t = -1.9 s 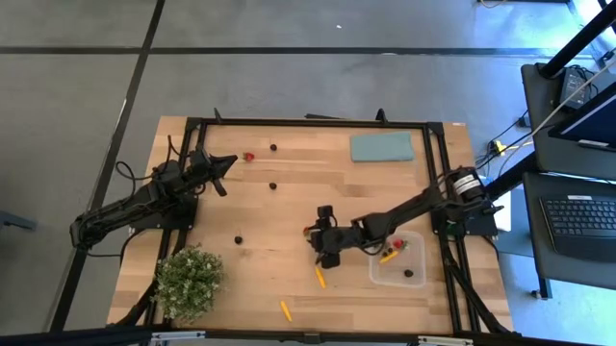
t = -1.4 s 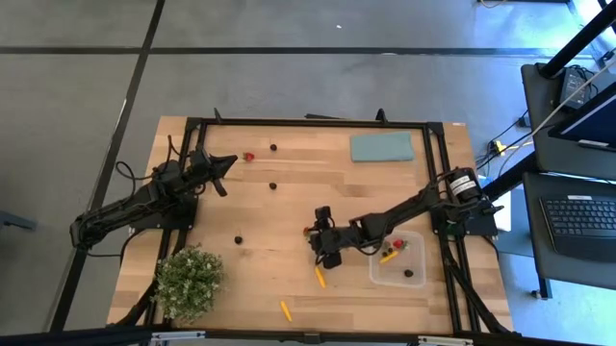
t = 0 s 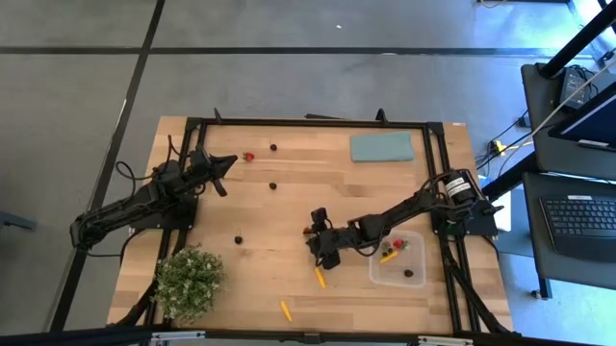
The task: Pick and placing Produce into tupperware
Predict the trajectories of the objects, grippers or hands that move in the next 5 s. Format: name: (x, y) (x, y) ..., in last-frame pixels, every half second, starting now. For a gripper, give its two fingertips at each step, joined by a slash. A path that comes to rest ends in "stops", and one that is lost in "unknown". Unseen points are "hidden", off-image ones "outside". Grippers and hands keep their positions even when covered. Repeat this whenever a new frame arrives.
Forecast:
red strawberry: (307, 232) hidden hidden hidden hidden hidden hidden (387, 265) stops
robot's right gripper: (306, 243)/(304, 233) (306, 239)/(306, 238) (307, 224)/(307, 224) (363, 239)/(363, 239) (385, 260)/(386, 260) (388, 264)/(392, 261) (377, 269)/(386, 257) (344, 269)/(345, 250) (314, 259)/(318, 241) (301, 272)/(312, 260) (313, 278)/(326, 268)

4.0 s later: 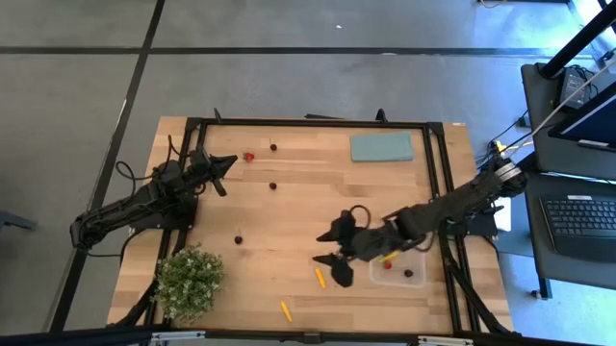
robot's right gripper: (314, 259)/(318, 241) (301, 272)/(312, 260) (313, 278)/(326, 268) (314, 279)/(327, 269) (311, 282)/(323, 271) (313, 279)/(324, 270) (314, 281)/(323, 273) (320, 276)/(321, 276) (338, 252)/(339, 251) (370, 252)/(371, 251) (387, 261)/(388, 261)

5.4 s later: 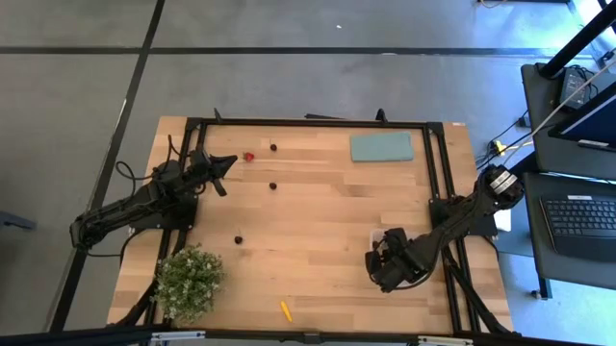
robot's right gripper: (390, 260)/(393, 259) (385, 261)/(401, 259) (349, 256)/(363, 249) (314, 243)/(325, 232) (297, 231)/(305, 212) (315, 218)/(319, 198) (347, 209)/(348, 191) (366, 191)/(370, 174) (373, 177)/(378, 162) stops

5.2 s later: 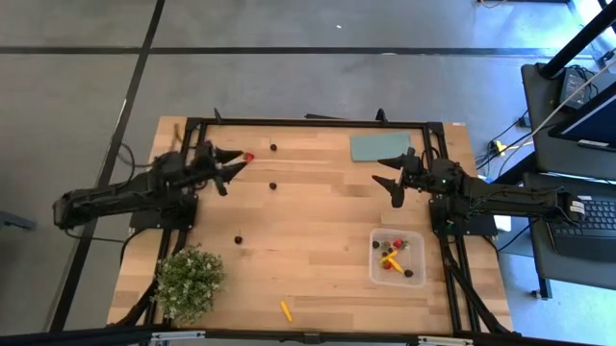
dark blackberry: (272, 185) (272, 185) (272, 185) (272, 185) (272, 185) hidden hidden hidden hidden (298, 189) (298, 189)
robot's left gripper: (244, 153)/(248, 162) (271, 158)/(275, 170) (272, 171)/(274, 182) (272, 179)/(274, 190) (274, 181)/(275, 192) (274, 184)/(275, 195) (274, 187)/(275, 192) (275, 188)/(276, 192) (277, 189)/(277, 191) (278, 190)/(278, 190) (277, 184)/(278, 191)

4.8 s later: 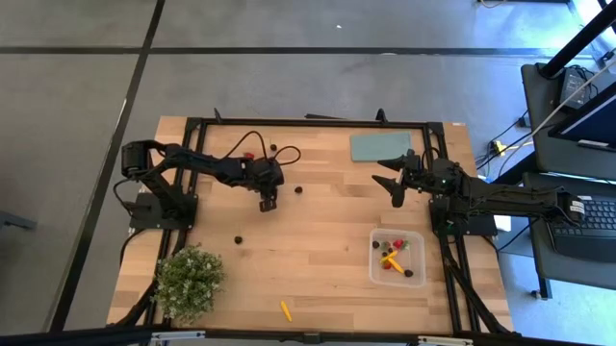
dark blackberry: (298, 189) (298, 189) (298, 189) (298, 189) (298, 189) (298, 189) (299, 189) (299, 189) (299, 189) (319, 186) (354, 208)
robot's left gripper: (277, 186)/(278, 191) (275, 178)/(278, 192) (288, 177)/(293, 193) (301, 172)/(305, 187) (302, 182)/(306, 196) (299, 185)/(303, 198) (300, 186)/(303, 196) (302, 190)/(304, 197) (302, 191)/(303, 196) (324, 186)/(325, 191) (360, 205)/(360, 211)

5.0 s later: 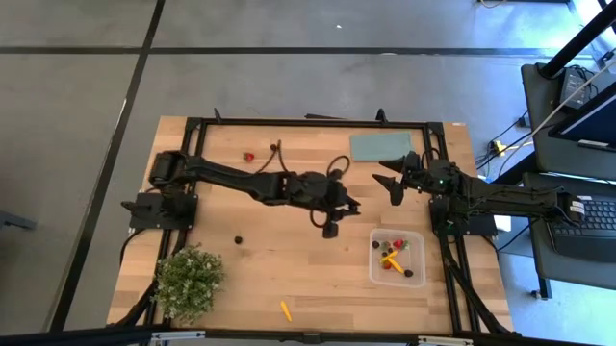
dark blackberry: (354, 208) (369, 225) (383, 242) (384, 246) (379, 250) stops
robot's left gripper: (360, 205)/(360, 211) (391, 233)/(390, 239) (391, 246)/(390, 251) (389, 247)/(388, 253) (390, 242)/(389, 253) (366, 193)/(365, 213) (317, 171)/(320, 190) (272, 198)/(280, 213) (239, 216)/(252, 225) (230, 234)/(244, 242) (232, 237)/(246, 245)

